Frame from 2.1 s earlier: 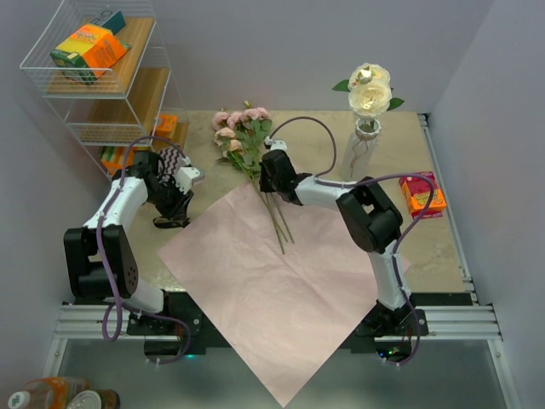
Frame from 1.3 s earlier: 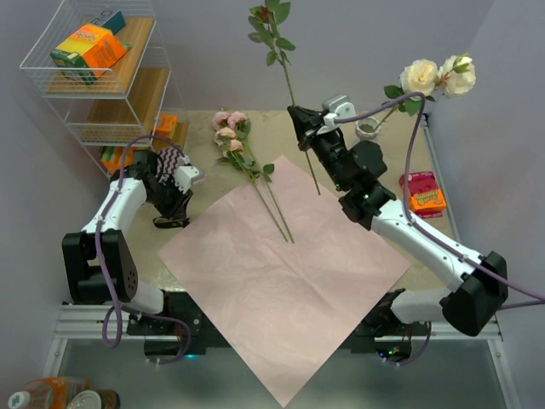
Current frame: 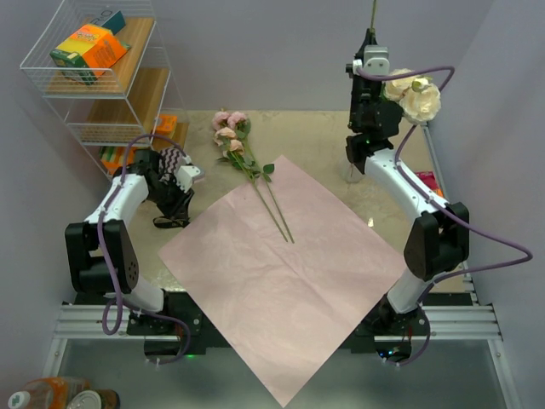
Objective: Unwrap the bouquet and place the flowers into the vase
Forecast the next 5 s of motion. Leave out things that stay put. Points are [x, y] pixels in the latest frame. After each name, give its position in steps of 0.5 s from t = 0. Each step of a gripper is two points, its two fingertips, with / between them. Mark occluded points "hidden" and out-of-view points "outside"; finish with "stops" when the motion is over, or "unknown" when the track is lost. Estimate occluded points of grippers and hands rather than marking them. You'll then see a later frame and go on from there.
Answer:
pink rose stem: [372, 21] [368, 26] [366, 47] [368, 56] [366, 57] [364, 60] stops
pink rose stem: [248, 153] [248, 153] [248, 153] [248, 153] [248, 153] [248, 153] [248, 153] [248, 153] [248, 153] [249, 152] [255, 126]
white rose stem: [405, 102] [406, 104] [404, 105] [401, 111] [397, 111] [392, 106] [387, 103] stops
robot's right gripper: [371, 29]/[371, 29] [367, 36]/[367, 36] [361, 56]/[370, 56] [352, 75]/[378, 76] [305, 104]/[328, 97] [274, 162]/[294, 153] [258, 172]/[275, 162] [256, 155]/[269, 148] [256, 166]/[268, 160] [256, 166]/[259, 164] [259, 142]/[259, 142]

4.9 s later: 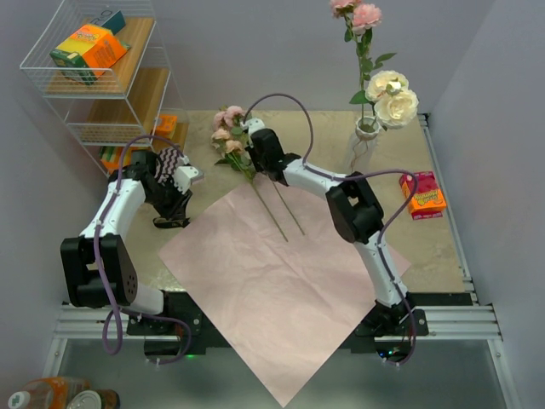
pink rose stem: [251, 147] [267, 67] [339, 45] [376, 19] [406, 10] [396, 24] [384, 39] [373, 52] [369, 55] stops
white rose stem: [386, 104] [391, 106] [413, 101] [422, 96] [430, 94] [427, 94] [424, 95] [421, 96] stops
robot's right gripper: [259, 158]/[259, 157] [277, 89]/[278, 89] [342, 57]/[343, 57] [377, 22]/[379, 22] [406, 7]/[408, 7] [394, 16]/[395, 17] [377, 44]/[383, 45] [366, 68]/[383, 71] [343, 86]/[363, 86] [318, 113]/[328, 112] [247, 160]/[263, 149]

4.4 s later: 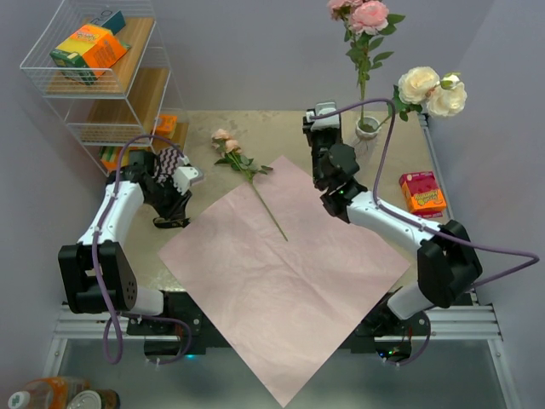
peach rose stem: [244, 169] [244, 169] [244, 169] [250, 160] [283, 110] [316, 60] [368, 49] [404, 36] [409, 36] [399, 52] [381, 87]
white rose stem: [421, 100] [421, 100] [421, 100] [421, 100] [421, 100] [421, 100] [421, 100] [430, 95] [432, 93] [432, 94] [435, 102]
robot's right gripper: [318, 109]/[330, 108] [253, 154]/[270, 144] [236, 179]/[252, 168] [243, 180]/[255, 171] [247, 168]/[248, 167] [314, 71]/[317, 70] [370, 52]/[373, 52] [406, 33]/[408, 34] [409, 34]/[412, 35] [390, 57]/[401, 60] [374, 59]/[409, 68]

